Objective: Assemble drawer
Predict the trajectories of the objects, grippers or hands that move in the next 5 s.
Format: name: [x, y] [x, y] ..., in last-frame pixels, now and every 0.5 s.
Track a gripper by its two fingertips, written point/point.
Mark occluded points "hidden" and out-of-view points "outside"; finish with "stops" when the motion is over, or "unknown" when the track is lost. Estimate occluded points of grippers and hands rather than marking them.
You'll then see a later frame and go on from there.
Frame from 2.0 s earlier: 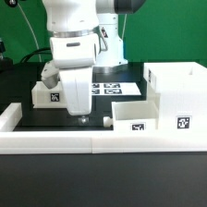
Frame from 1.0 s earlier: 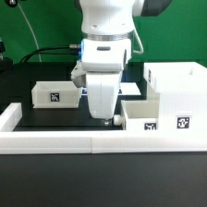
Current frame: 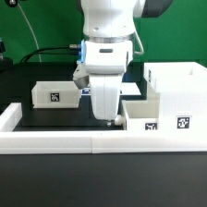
white drawer tray with knob: [146, 118] [165, 118] [169, 118] stops
gripper: [109, 124]/[112, 108] [131, 123]/[131, 107] [125, 123]/[126, 107] [105, 121]/[110, 105] [89, 105]/[99, 94] [82, 103]/[98, 93] [71, 86]/[97, 82] [70, 87]/[98, 84] [65, 84]/[92, 82] [66, 92]/[92, 91] [66, 96]/[91, 94]

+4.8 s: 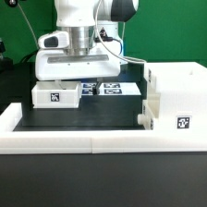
white drawer tray with knob: [57, 94] [58, 95] [60, 95] [64, 92] [69, 88] [74, 88] [83, 90] [93, 91] [107, 93] [113, 95] [124, 98]
gripper: [65, 96]/[92, 94] [73, 96]/[84, 95] [78, 95]/[80, 95] [80, 94]/[81, 94] [86, 85]/[88, 85] [86, 86]/[87, 85] [89, 88]/[89, 87] [87, 88]/[87, 88] [95, 90]/[95, 89] [99, 92]/[99, 91] [109, 96]/[109, 95]

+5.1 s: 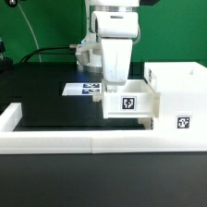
white drawer tray with knob: [126, 99] [126, 99] [127, 97] [128, 98] [130, 98] [130, 99] [130, 99] [132, 100] [135, 100] stops
gripper: [110, 96]/[110, 95] [110, 95]/[110, 95] [111, 93]/[111, 92] [111, 93]/[111, 93] [114, 94]/[114, 93] [114, 95]/[114, 94] [114, 95]/[114, 94] [115, 96]/[115, 96] [119, 97]/[118, 96] [119, 97]/[119, 96] [122, 94]/[120, 90]

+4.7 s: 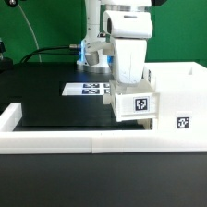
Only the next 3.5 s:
white drawer tray with knob: [136, 100] [136, 100] [136, 100] [136, 100] [136, 100] [148, 98] [166, 98] [171, 98]
gripper: [119, 97]/[119, 96] [123, 89]/[119, 82] [106, 73]/[102, 67] [82, 86]/[79, 77] [91, 103]/[88, 91] [111, 103]/[109, 91] [129, 104]/[127, 91] [133, 103]/[131, 91]

